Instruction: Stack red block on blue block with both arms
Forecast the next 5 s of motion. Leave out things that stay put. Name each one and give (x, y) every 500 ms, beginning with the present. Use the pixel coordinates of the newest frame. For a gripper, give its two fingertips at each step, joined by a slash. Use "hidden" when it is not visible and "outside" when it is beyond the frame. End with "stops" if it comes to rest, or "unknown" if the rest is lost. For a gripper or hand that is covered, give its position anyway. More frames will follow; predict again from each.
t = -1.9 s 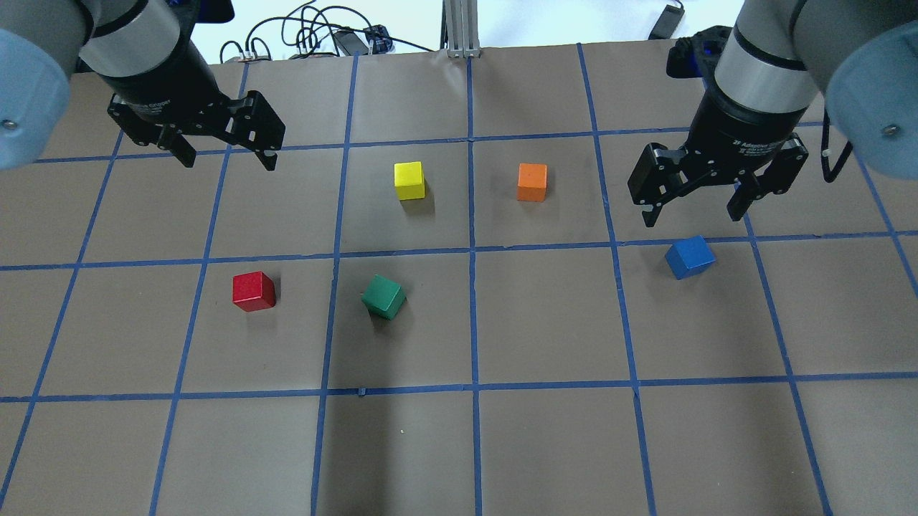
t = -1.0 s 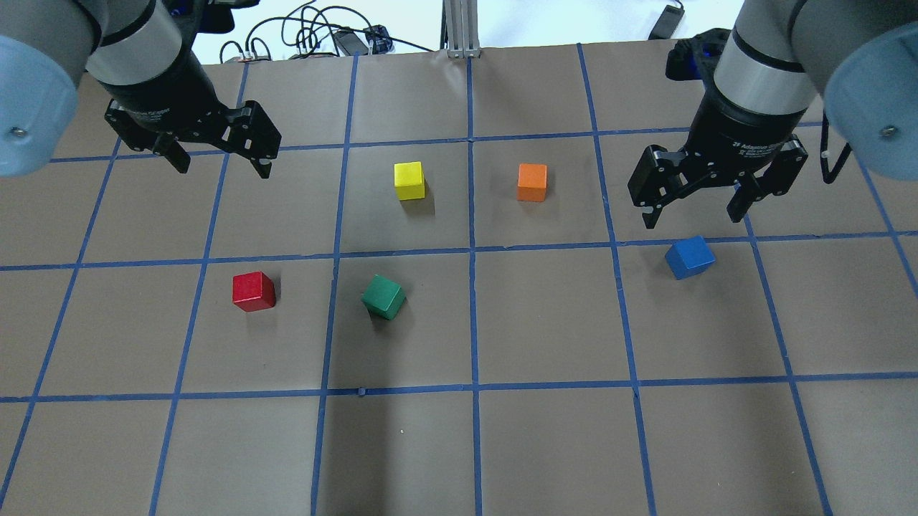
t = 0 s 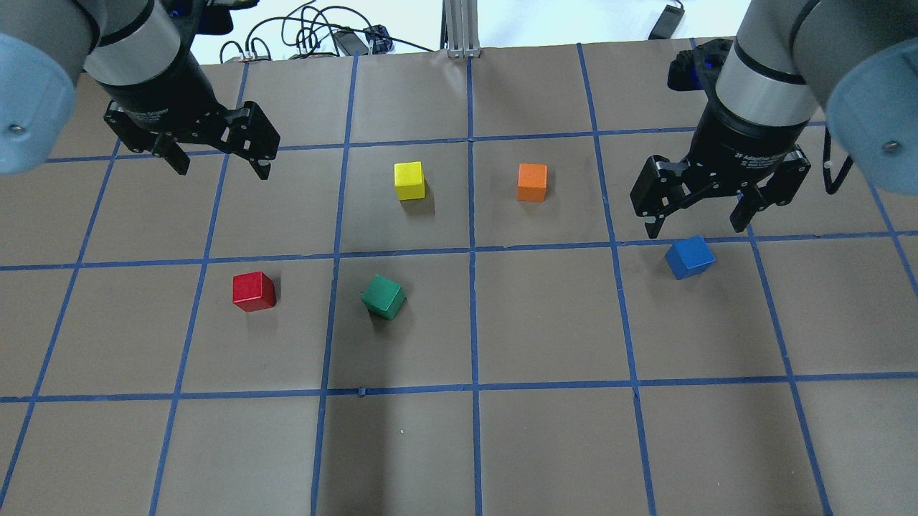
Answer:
red block: (254, 291) (254, 291) (254, 291) (254, 291) (254, 290) (256, 286) (296, 258) (365, 232) (426, 242) (458, 246) (460, 245)
robot's left gripper: (189, 169)/(263, 172) (183, 178)/(257, 177) (167, 211)/(234, 205) (194, 257)/(248, 251) (219, 279)/(268, 273) (234, 291)/(271, 287) (269, 253)/(298, 252) (371, 230)/(401, 228) (431, 245)/(460, 241) (437, 233)/(477, 226) (382, 193)/(434, 182)
robot's right gripper: (653, 232)/(731, 226) (662, 232)/(741, 225) (663, 230)/(743, 223) (664, 232)/(743, 225) (664, 234)/(744, 226) (663, 235)/(743, 227) (663, 235)/(743, 228) (663, 235)/(743, 228) (663, 232)/(742, 225) (661, 228)/(739, 221) (648, 211)/(722, 205)

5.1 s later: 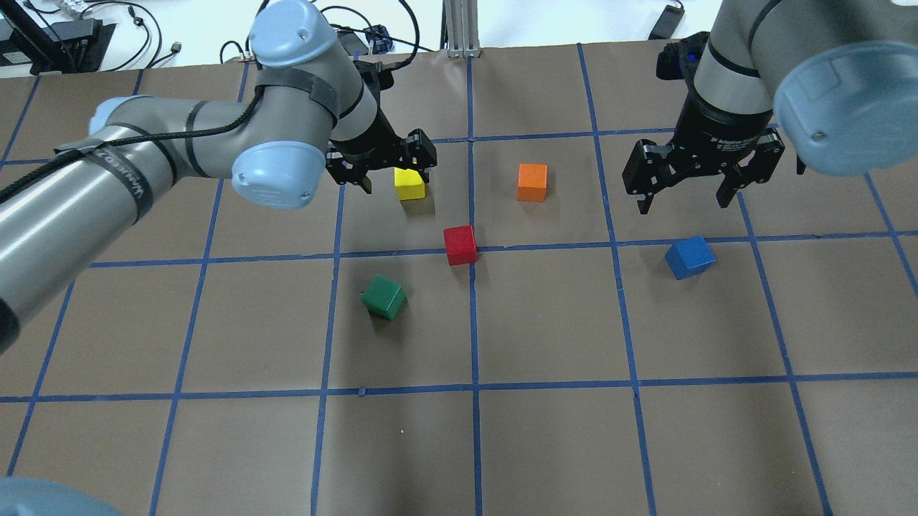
red block: (460, 245) (460, 245) (460, 245) (460, 245) (460, 245) (460, 245) (460, 245) (458, 244) (491, 223) (577, 202) (635, 214)
robot's left gripper: (370, 188)/(423, 177) (273, 174)/(334, 171) (207, 172)/(281, 174) (201, 169)/(277, 170) (199, 160)/(274, 160) (197, 159)/(273, 160) (198, 161)/(274, 162) stops
robot's right gripper: (644, 208)/(716, 202) (563, 191)/(627, 183) (479, 213)/(536, 206) (444, 241)/(497, 234) (441, 253)/(492, 246) (440, 256)/(490, 248) (435, 252)/(483, 245) (444, 252)/(473, 247) (462, 228)/(494, 225) (568, 206)/(605, 203) (661, 228)/(696, 220)

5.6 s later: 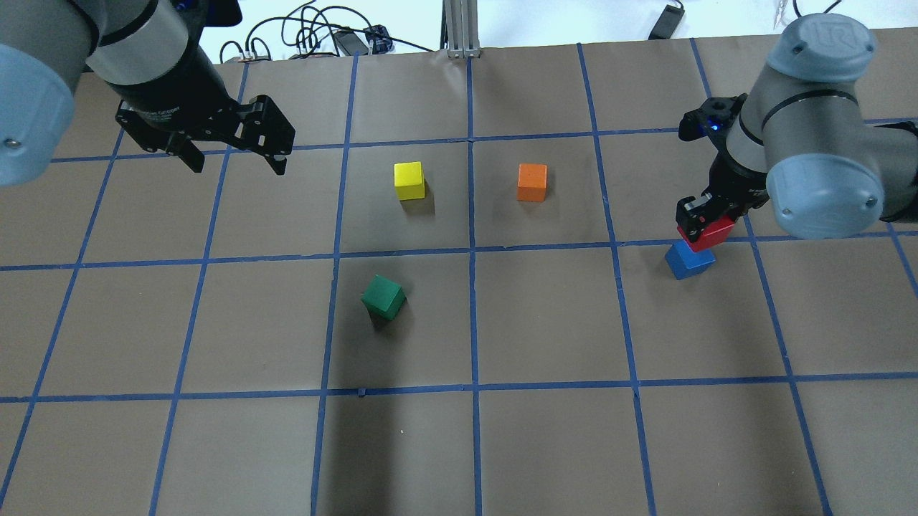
robot's right gripper: (692, 236)/(723, 225) (691, 249)/(721, 237) (689, 252)/(719, 241) (685, 243)/(714, 233) (683, 248)/(712, 238) (686, 251)/(715, 241) (688, 252)/(717, 241) (686, 253)/(719, 241) (690, 247)/(742, 229) (717, 219)/(782, 204) (681, 189)/(757, 178)

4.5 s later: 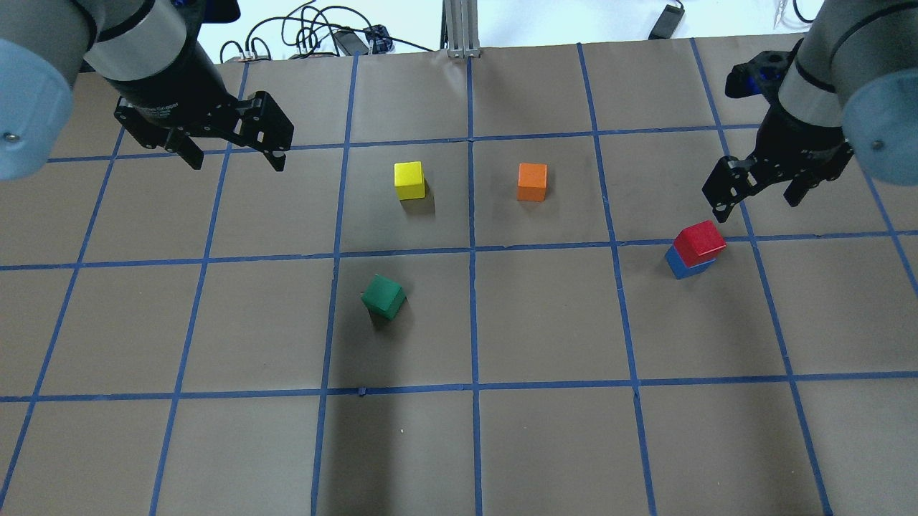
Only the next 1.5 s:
robot's right gripper: (718, 217)/(784, 202) (679, 189)/(755, 178) (650, 196)/(728, 188) (639, 198)/(717, 195)

